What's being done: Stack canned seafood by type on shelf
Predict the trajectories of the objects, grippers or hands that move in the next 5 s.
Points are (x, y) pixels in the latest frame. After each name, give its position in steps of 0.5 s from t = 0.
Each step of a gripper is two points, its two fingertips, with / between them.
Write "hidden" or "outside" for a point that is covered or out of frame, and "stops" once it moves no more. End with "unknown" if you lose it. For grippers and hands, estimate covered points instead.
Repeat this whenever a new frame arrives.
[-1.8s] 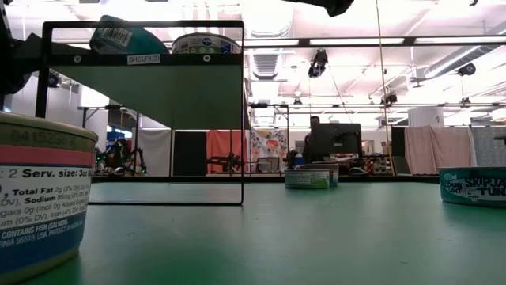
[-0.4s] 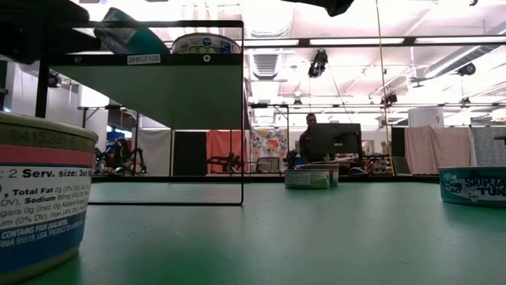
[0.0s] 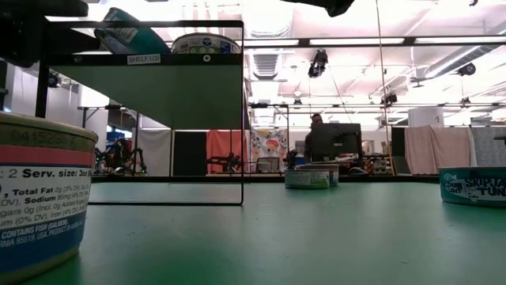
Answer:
robot's left gripper: (101, 35)/(90, 1) (100, 40)/outside (99, 39)/outside (99, 41)/outside (100, 42)/outside (100, 37)/outside (101, 40)/outside stops

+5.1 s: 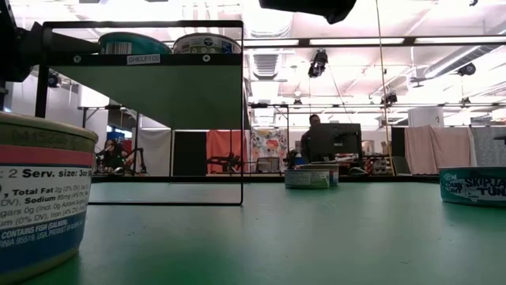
robot's left gripper: (101, 38)/outside (101, 38)/outside (104, 3)/outside outside outside (145, 23)/(145, 23) (141, 32)/(141, 32) (138, 45)/(138, 45) (139, 46)/(139, 46) (142, 30)/(142, 30) (139, 34)/(139, 34)
robot's right gripper: outside outside/(259, 1) outside outside outside outside/(260, 8) outside/(261, 13) outside/(261, 16) outside/(261, 18) (259, 32)/(268, 44) (270, 27)/(273, 32)

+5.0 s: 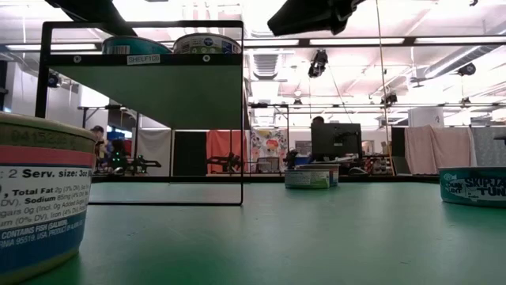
robot's left gripper: (139, 34)/(139, 34) (138, 35)/(138, 35) (137, 30)/(137, 30) (141, 28)/(141, 28) (142, 26)/(142, 26) (145, 21)/(145, 21) (150, 17)/(150, 17) (157, 2)/(157, 2) outside outside outside
robot's right gripper: (270, 27)/(273, 32) (286, 32)/(286, 33) (298, 80)/(298, 80) (295, 86)/(295, 86) (307, 98)/(307, 98) (319, 111)/(320, 111) (339, 115)/(339, 115) (415, 101)/(416, 101) (504, 84)/(504, 84) outside outside

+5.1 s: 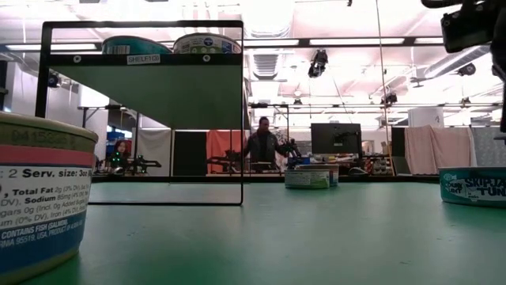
teal skipjack tuna can: (482, 187) (481, 187) (474, 191) (474, 191) (473, 191) (465, 195) (457, 198) stops
robot's left gripper: outside outside outside outside outside outside outside outside outside outside (501, 100)/(501, 100)
robot's right gripper: outside outside (493, 148)/(493, 148) (500, 124)/(499, 124) (497, 152)/(497, 153) outside (456, 106)/(455, 106) (460, 96)/(460, 97) outside (493, 121)/(492, 121) (492, 98)/(479, 114)

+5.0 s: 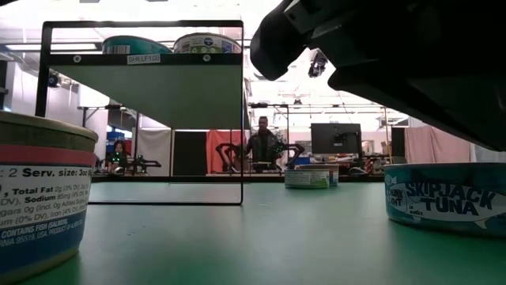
robot's left gripper: (501, 100)/(501, 100) outside outside outside (494, 109)/(494, 109) (473, 111)/(473, 111) (468, 125)/(468, 125) (449, 117)/(449, 117) (467, 88)/(467, 88) outside outside
robot's right gripper: (492, 98)/(479, 114) (495, 96)/(466, 146) (489, 120)/(459, 170) (490, 135)/(460, 181) (494, 132)/(460, 180) (480, 131)/(453, 179) (488, 131)/(459, 181) (499, 130)/(472, 185) (496, 129)/(471, 185) (504, 120)/(471, 181) outside/(461, 173)

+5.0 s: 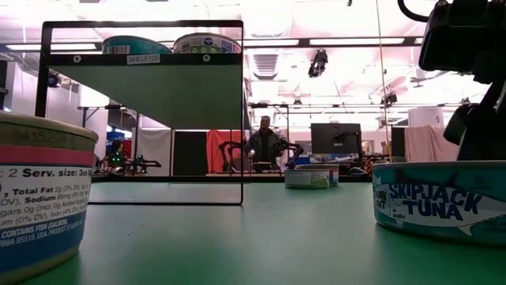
teal skipjack tuna can: (448, 202) (448, 202) (448, 202) (448, 202) (448, 202) (448, 202) (448, 202) (449, 202) (452, 203) (463, 203) (463, 203)
robot's left gripper: outside outside outside outside outside (444, 62)/(444, 62) (453, 80)/(453, 80) (446, 118)/(446, 118) (443, 136)/(443, 136) (431, 138)/(431, 138) (429, 141)/(429, 141)
robot's right gripper: outside/(461, 173) outside/(462, 164) outside/(460, 162) (503, 86)/(463, 163) (504, 109)/(471, 176) (499, 134)/(469, 192) (498, 135)/(466, 192) (497, 132)/(465, 190) (501, 112)/(465, 182) (497, 100)/(467, 178) outside/(486, 175)

